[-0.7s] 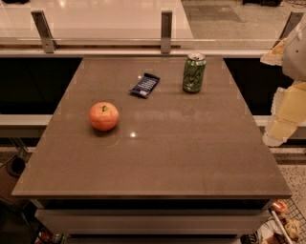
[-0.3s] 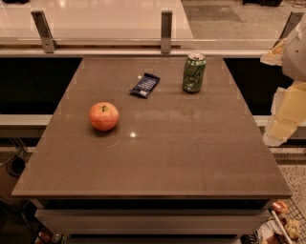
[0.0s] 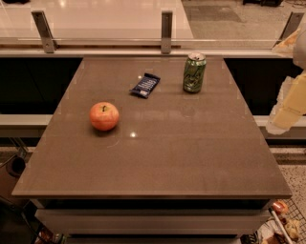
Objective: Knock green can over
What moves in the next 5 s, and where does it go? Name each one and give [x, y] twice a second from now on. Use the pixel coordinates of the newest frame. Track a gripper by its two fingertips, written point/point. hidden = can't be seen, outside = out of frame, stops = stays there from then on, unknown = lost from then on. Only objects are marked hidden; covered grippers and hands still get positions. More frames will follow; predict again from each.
robot gripper with yellow fingers: [272, 131]/[274, 50] [276, 107]/[297, 32] [266, 89]/[298, 25] [248, 78]/[284, 26] [238, 79]/[273, 33] [230, 78]/[264, 37] [221, 72]/[255, 36] [213, 68]/[246, 38] [204, 71]/[239, 42] [196, 74]/[230, 48] [189, 77]/[220, 53]

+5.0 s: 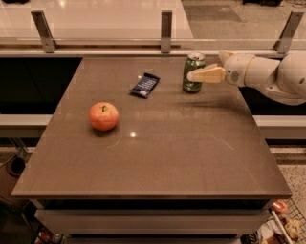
green soda can: [194, 73] [194, 73] [194, 73] [193, 72] [193, 72] [195, 71] [201, 67] [204, 69] [207, 71] [210, 75] [210, 79]
robot gripper with yellow fingers: [189, 77]/[220, 53] [185, 78]/[211, 58] [184, 73]/[197, 62] [183, 72]/[195, 62] [183, 72]/[195, 62] [185, 71]/[196, 61] [190, 68]/[201, 58] [192, 71]/[202, 61] [195, 75]/[203, 65] [198, 80]/[206, 70] [197, 85]/[205, 74]

